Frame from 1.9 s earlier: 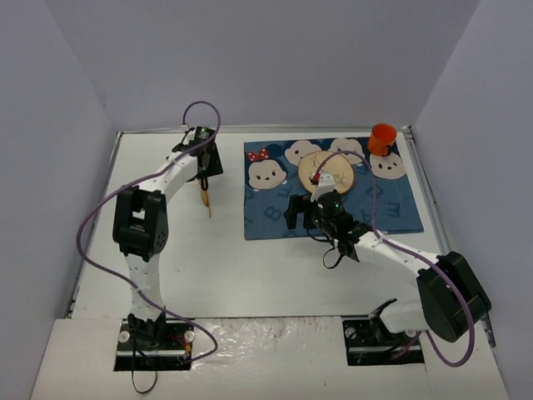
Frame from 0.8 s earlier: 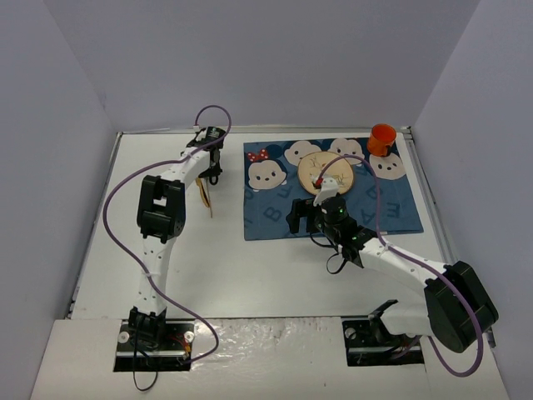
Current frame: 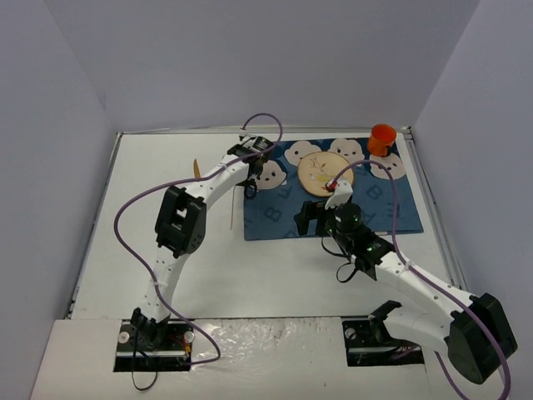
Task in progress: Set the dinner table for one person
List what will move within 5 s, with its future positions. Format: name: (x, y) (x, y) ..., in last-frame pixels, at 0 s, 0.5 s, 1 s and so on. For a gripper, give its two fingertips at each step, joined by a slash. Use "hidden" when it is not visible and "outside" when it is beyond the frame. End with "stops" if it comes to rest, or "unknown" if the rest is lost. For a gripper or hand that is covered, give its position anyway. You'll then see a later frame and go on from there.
gold fork: (234, 200) (228, 207) (218, 225) (219, 229) (219, 229) (219, 229) (218, 229) (223, 220) (245, 200) (268, 193) (275, 196)
robot's left gripper: (234, 184)/(236, 184) (226, 192)/(227, 192) (216, 210)/(218, 211) (214, 210)/(218, 211) (225, 204)/(236, 203) (207, 231)/(227, 226) (210, 229)/(221, 225) (216, 224)/(217, 223) (251, 184)/(253, 184) (273, 193)/(274, 193) (274, 193)/(276, 193)
robot's right gripper: (295, 217)/(322, 211) (301, 220)/(329, 215) (302, 223)/(330, 218) (302, 223)/(330, 218) (302, 223)/(330, 218) (304, 222)/(332, 216) (306, 223)/(334, 217) (306, 224)/(335, 218) (309, 222)/(338, 216) stops

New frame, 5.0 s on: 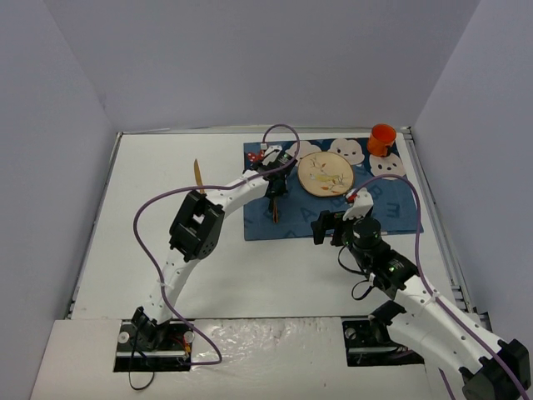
gold knife: (201, 183) (201, 183) (201, 183) (201, 183) (201, 183) (202, 183) (204, 182) (205, 188) (212, 200) (224, 201) (235, 198)
robot's left gripper: (274, 193)/(276, 193) (270, 195)/(279, 194) (228, 171)/(255, 164) (189, 189)/(210, 183) (197, 189)/(210, 186) (202, 187)/(207, 185) (202, 186)/(207, 185) (205, 185)/(207, 185) (210, 207)/(213, 205) (220, 203)/(223, 202) (236, 200)/(238, 198)
robot's right gripper: (312, 223)/(341, 218) (312, 223)/(341, 218) (311, 220)/(341, 214) (307, 221)/(336, 215) (306, 221)/(335, 215) (307, 220)/(336, 214) (307, 219)/(336, 213) (307, 220)/(336, 213) (293, 222)/(320, 215) (269, 222)/(292, 214) (243, 220)/(265, 211)

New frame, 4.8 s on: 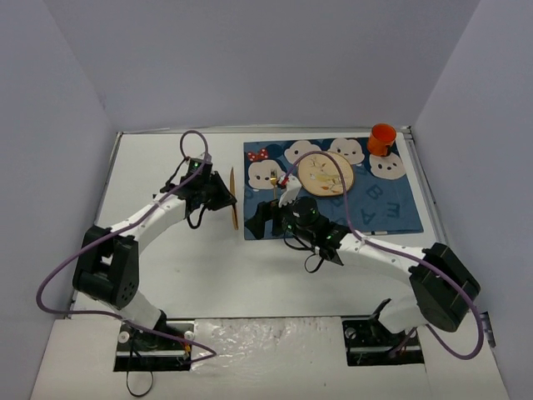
gold knife: (233, 198) (238, 196) (242, 193) (243, 195) (243, 193) (256, 189) hidden hidden hidden hidden hidden
robot's left gripper: (233, 201)/(235, 200) (240, 201)/(243, 199) (242, 198)/(245, 196) (243, 199)/(246, 197) (244, 198)/(246, 196) (233, 202)/(249, 192) (192, 203)/(220, 191) (160, 209)/(192, 203) (148, 216)/(181, 209) stops
robot's right gripper: (246, 222)/(269, 213) (237, 216)/(257, 208) (240, 214)/(250, 210) (242, 212)/(248, 210) (247, 211)/(249, 210) (260, 208)/(262, 208) (328, 197)/(330, 196) (372, 193)/(375, 193) (380, 195)/(382, 194) (385, 201)/(387, 200) (387, 200)/(390, 199)

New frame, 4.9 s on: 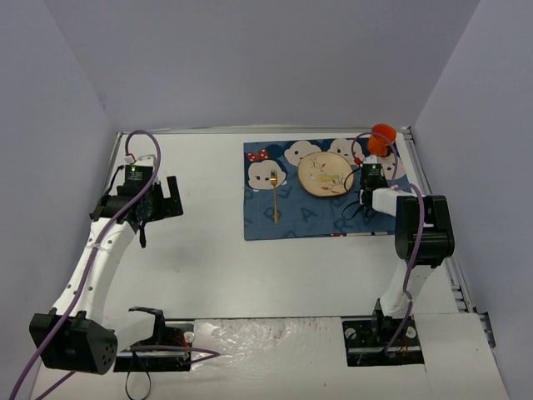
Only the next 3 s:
robot's left gripper: (145, 216)/(178, 209) (145, 218)/(178, 211) (145, 218)/(178, 211) (144, 217)/(176, 210) (138, 206)/(172, 198) (120, 207)/(158, 199) (124, 229)/(160, 222)
robot's right gripper: (388, 200)/(390, 199) (383, 201)/(392, 198) (379, 181)/(392, 179) (368, 172)/(390, 174) (388, 135)/(426, 144) (407, 182)/(450, 189) (395, 202)/(435, 208)

